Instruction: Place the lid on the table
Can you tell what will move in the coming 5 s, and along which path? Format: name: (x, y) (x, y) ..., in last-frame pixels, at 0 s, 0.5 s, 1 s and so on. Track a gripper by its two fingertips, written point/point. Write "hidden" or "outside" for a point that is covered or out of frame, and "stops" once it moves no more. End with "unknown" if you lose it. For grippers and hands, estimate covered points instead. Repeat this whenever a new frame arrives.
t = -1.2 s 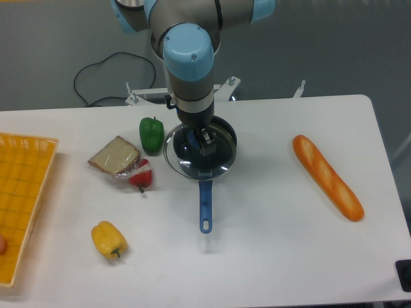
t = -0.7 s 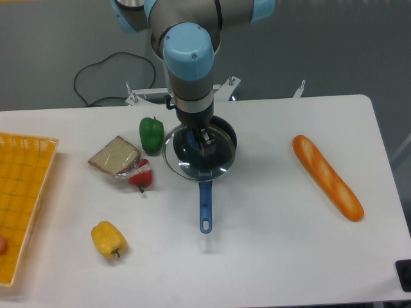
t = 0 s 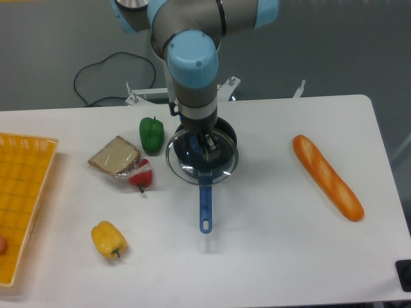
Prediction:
glass lid with blue knob: (202, 157) (228, 170) (246, 186) (257, 195) (263, 202) (265, 206) (265, 210) (266, 210) (264, 211) stops
gripper: (206, 154)/(197, 136) (238, 165)/(225, 148) (254, 185)/(240, 169) (266, 194)/(252, 178) (272, 202)/(258, 185) (274, 206)/(260, 190) (274, 211)/(260, 195) (275, 210)/(261, 194) (272, 212)/(258, 195) stops

